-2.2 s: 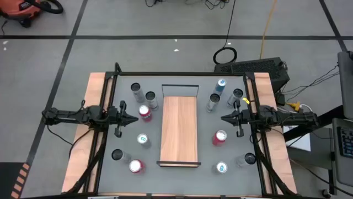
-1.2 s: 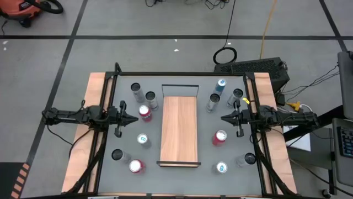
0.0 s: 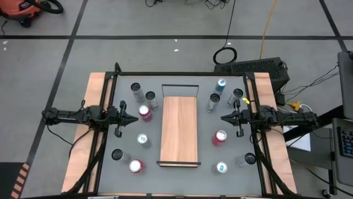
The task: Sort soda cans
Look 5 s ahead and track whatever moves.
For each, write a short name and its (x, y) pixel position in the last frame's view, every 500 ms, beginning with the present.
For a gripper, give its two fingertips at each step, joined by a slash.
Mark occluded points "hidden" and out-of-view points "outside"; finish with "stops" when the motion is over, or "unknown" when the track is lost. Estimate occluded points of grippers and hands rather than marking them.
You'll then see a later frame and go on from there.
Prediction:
robot's left gripper: (138, 120)/(138, 120) (138, 120)/(138, 120) (138, 120)/(138, 120) (138, 120)/(138, 120) (138, 119)/(138, 119) (138, 119)/(138, 119) (138, 119)/(138, 119) (138, 119)/(138, 119) (135, 105)/(135, 105) (159, 97)/(159, 97) (173, 99)/(173, 99)
robot's right gripper: (220, 119)/(220, 119) (220, 119)/(220, 119) (220, 119)/(220, 119) (220, 119)/(220, 119) (228, 113)/(228, 113) (232, 105)/(232, 105) (230, 101)/(230, 101) (224, 109)/(224, 109) (231, 117)/(231, 117) (237, 117)/(237, 117) (236, 124)/(237, 122)

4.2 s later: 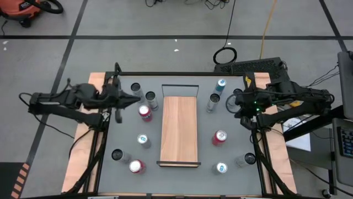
red Fanta can: (219, 138) (219, 138) (219, 138) (219, 138) (219, 138) (219, 138) (219, 138) (218, 138) (214, 137) (204, 133) (192, 129)
robot's left gripper: (143, 99)/(143, 99) (167, 97)/(167, 97) (174, 105)/(174, 105) (173, 107)/(173, 107) (173, 106)/(173, 106) (172, 108)/(172, 109) (172, 108)/(172, 109) (172, 108)/(172, 109) (172, 108)/(172, 109) (172, 113)/(173, 114) (171, 110)/(173, 119)
robot's right gripper: (235, 117)/(235, 117) (236, 117)/(236, 117) (238, 129)/(238, 126) (225, 135)/(225, 126) (221, 140)/(220, 126) (220, 142)/(219, 128) (220, 145)/(219, 132) (218, 143)/(218, 134) (214, 142)/(215, 133) (206, 138)/(207, 128) (196, 133)/(195, 122)

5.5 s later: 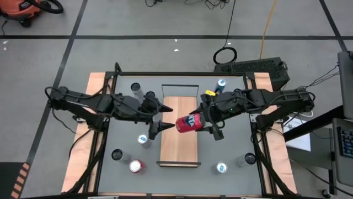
red Fanta can: (190, 123) (189, 122) (188, 122) (188, 122) (188, 122) (188, 123) (190, 121) (194, 106) (189, 90) stops
robot's left gripper: (173, 111)/(175, 125) (181, 116)/(183, 130) (183, 119)/(184, 131) (183, 118)/(184, 133) (182, 120)/(183, 132) (182, 120)/(184, 132) (184, 119)/(186, 131) (191, 106)/(192, 119) (187, 90)/(192, 102) stops
robot's right gripper: (195, 130)/(191, 117) (193, 129)/(189, 117) (193, 129)/(189, 117) (192, 129)/(189, 116) (192, 129)/(189, 116) (192, 130)/(189, 115) (191, 128)/(189, 114) (202, 107)/(200, 93) (197, 89)/(197, 75) (192, 87)/(193, 73) (191, 85)/(192, 70)

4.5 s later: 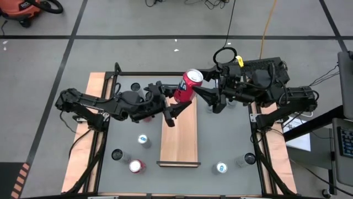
red Fanta can: (188, 87) (188, 87) (189, 88) (189, 88) (189, 88) (196, 97) (204, 108) (211, 122) (213, 138) (203, 143) (190, 142)
robot's left gripper: (186, 88)/(191, 100) (186, 88)/(191, 100) (186, 89)/(191, 101) (186, 89)/(191, 102) (186, 89)/(191, 101) (184, 90)/(189, 105) (168, 89)/(171, 102) (164, 96)/(166, 108) (165, 101)/(167, 112) (162, 101)/(166, 111) (161, 102)/(167, 114)
robot's right gripper: (192, 87)/(193, 73) (191, 85)/(192, 70) (189, 86)/(191, 71) (189, 87)/(191, 72) (188, 87)/(189, 76) (196, 96)/(195, 83) (205, 112)/(201, 99) (207, 126)/(201, 113) (216, 147)/(209, 134) (200, 148)/(196, 135) (186, 146)/(185, 133)

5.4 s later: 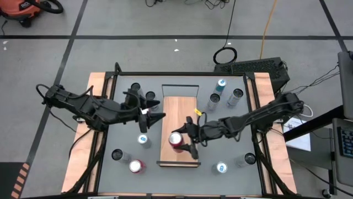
red Fanta can: (177, 143) (169, 144) (167, 145) (168, 145) (167, 145) (166, 146) (165, 147) stops
robot's left gripper: (161, 103)/(166, 114) (159, 104)/(165, 115) (158, 105)/(165, 116) (158, 105)/(165, 116) (158, 105)/(165, 117) (159, 106)/(166, 118) (159, 106)/(166, 118) (159, 106)/(166, 118) (159, 106)/(166, 118) (155, 107)/(163, 118) (157, 111)/(164, 121)
robot's right gripper: (172, 146)/(172, 135) (164, 146)/(165, 136) (163, 147)/(163, 137) (164, 148)/(164, 138) (164, 148)/(164, 138) (162, 149)/(162, 140) (160, 152)/(160, 142) (160, 152)/(161, 142) (161, 154)/(161, 142) stops

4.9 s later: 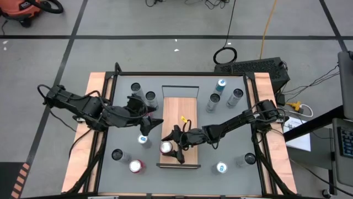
robot's left gripper: (157, 110)/(164, 120) (157, 112)/(164, 122) (156, 111)/(163, 122) (155, 112)/(162, 123) (153, 118)/(161, 128) (153, 120)/(161, 130) (154, 113)/(162, 124) (155, 107)/(163, 118) stops
robot's right gripper: (162, 154)/(162, 142) (166, 154)/(166, 142) (170, 154)/(170, 142) (176, 151)/(176, 139) (178, 150)/(178, 139) (173, 141)/(173, 136) (170, 141)/(170, 140) (168, 142)/(168, 142) (167, 144)/(167, 144) (167, 139)/(167, 139) (167, 148)/(167, 148)

